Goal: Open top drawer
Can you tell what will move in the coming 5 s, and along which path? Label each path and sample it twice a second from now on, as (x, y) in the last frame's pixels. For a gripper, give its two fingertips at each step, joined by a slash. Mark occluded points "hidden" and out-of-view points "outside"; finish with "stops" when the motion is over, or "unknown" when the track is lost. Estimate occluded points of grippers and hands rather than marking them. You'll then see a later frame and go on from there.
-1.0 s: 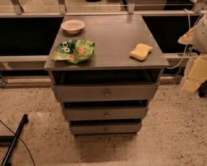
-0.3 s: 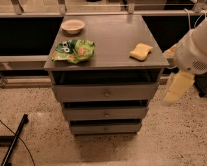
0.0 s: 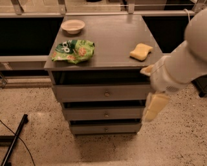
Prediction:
gray drawer with knob: (106, 88) (106, 88) (106, 88) (106, 88) (106, 88) (106, 88) (106, 88) (106, 89) (106, 92) (106, 95) (107, 99)
robot gripper with yellow fingers: (141, 71)/(146, 120) (139, 77)/(145, 124) (140, 75)/(147, 117) (135, 77)/(145, 113) (131, 77)/(140, 108) (127, 76)/(135, 102) (128, 80)/(130, 93) (129, 82)/(131, 94) (132, 88)/(133, 99) (136, 94)/(140, 109) (142, 102)/(148, 123)

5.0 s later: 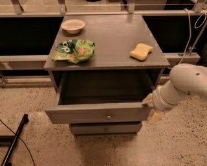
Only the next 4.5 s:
gray drawer with knob: (107, 99) (107, 99) (107, 99) (107, 99) (107, 99) (107, 99) (107, 99) (107, 102) (106, 104) (107, 106)
robot gripper with yellow fingers: (142, 102)/(148, 123) (141, 106)/(146, 122) (131, 104)/(133, 108) (123, 102)/(125, 104) (116, 99)/(117, 101) (112, 98)/(113, 100) (115, 101)/(117, 102) (116, 107)/(118, 109) (119, 112)/(121, 115) (120, 113)/(123, 116)

